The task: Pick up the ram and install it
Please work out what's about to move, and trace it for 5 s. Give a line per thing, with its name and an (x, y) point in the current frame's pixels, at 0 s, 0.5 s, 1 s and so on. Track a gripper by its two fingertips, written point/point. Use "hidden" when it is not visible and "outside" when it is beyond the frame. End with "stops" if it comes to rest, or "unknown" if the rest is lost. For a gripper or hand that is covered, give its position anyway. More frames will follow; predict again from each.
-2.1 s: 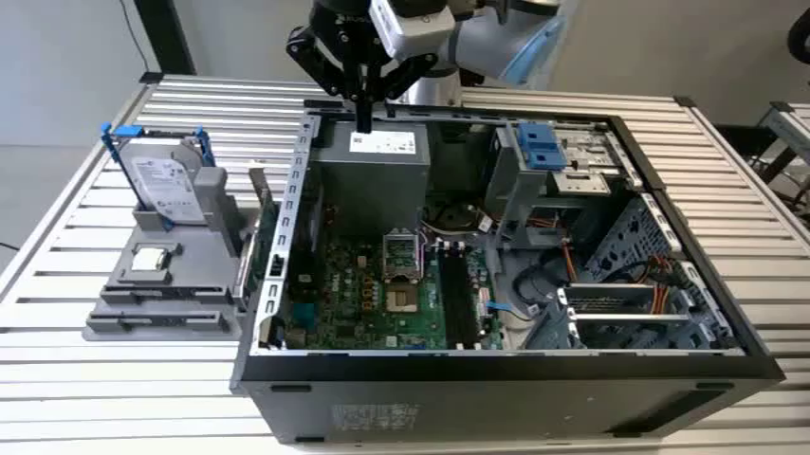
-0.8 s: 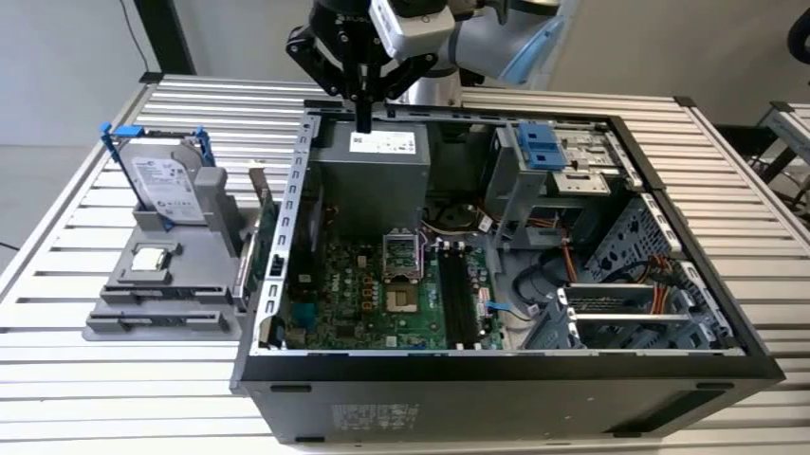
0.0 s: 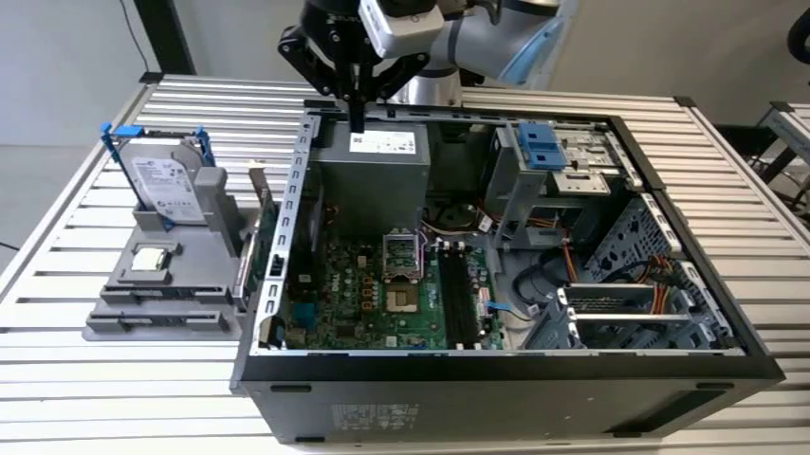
gripper: (359, 127)/(359, 127) (355, 127)/(355, 127) (346, 126)/(346, 126) (337, 126)/(337, 126) (329, 126)/(329, 126) (321, 126)/(321, 126) (312, 125)/(312, 125) (304, 125)/(304, 125) (296, 125)/(296, 125) (286, 124)/(286, 124) (275, 124)/(275, 124)

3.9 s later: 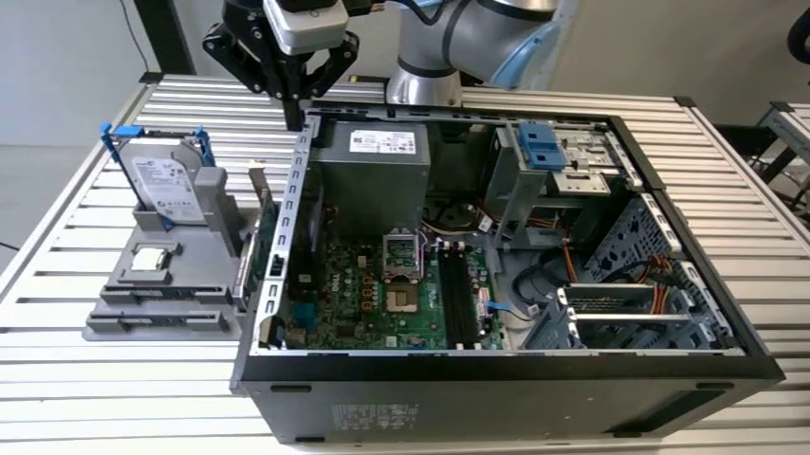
gripper: (298, 125)/(298, 125) (288, 124)/(288, 124) (278, 124)/(278, 124) (267, 124)/(267, 124) (259, 123)/(259, 123) (250, 123)/(250, 123) (243, 123)/(243, 123) (235, 123)/(235, 123) (228, 122)/(228, 122) (222, 122)/(222, 122) (215, 122)/(215, 122)

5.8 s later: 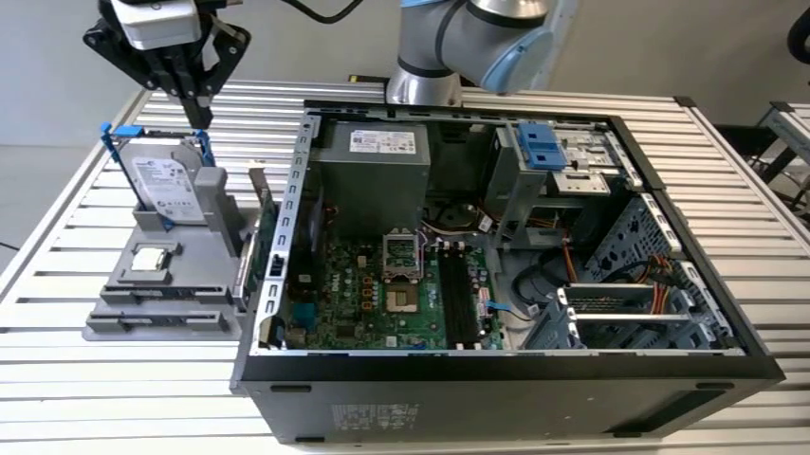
gripper: (204, 122)/(204, 122) (198, 121)/(198, 121) (191, 121)/(191, 121) (183, 121)/(183, 121) (176, 121)/(176, 121) (169, 120)/(169, 120) (162, 120)/(162, 120) (156, 120)/(156, 120) (147, 120)/(147, 120) (134, 119)/(134, 119) (128, 119)/(128, 119)

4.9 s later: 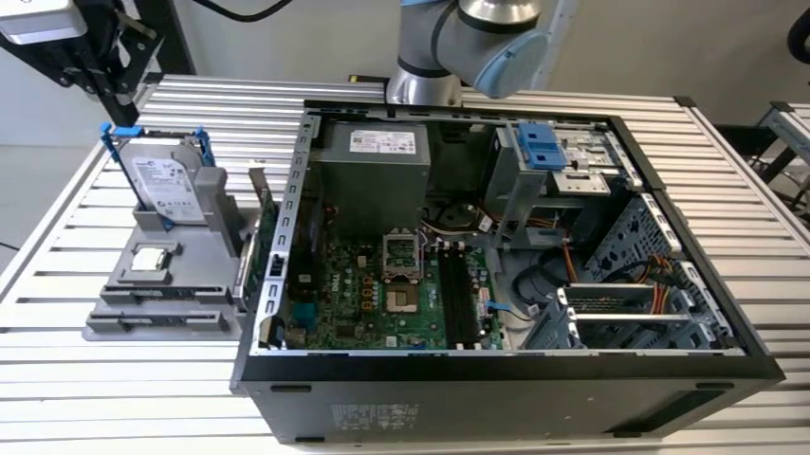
gripper: (128, 119)/(128, 119) (125, 124)/(125, 124) (118, 136)/(118, 136) (109, 151)/(109, 151) (100, 167)/(100, 167) (94, 178)/(94, 178) stops

